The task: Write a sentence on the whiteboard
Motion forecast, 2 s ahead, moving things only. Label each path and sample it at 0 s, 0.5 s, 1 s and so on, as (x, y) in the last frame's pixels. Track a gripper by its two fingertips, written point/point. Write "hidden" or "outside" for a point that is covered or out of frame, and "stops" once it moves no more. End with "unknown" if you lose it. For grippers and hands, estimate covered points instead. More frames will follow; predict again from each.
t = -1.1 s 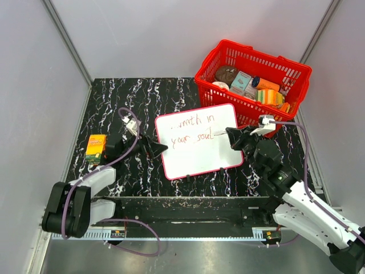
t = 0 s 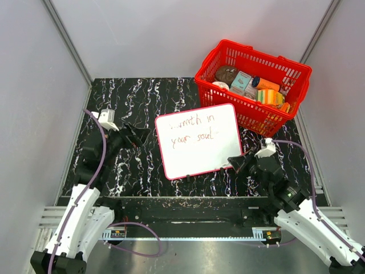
white marker with red cap: (237, 158) (224, 181) (222, 181) (221, 179) (221, 178)
robot's right gripper: (230, 159)/(231, 159) (225, 178)/(225, 179) (223, 178)/(231, 186) (224, 170)/(236, 178) (221, 143)/(240, 144)

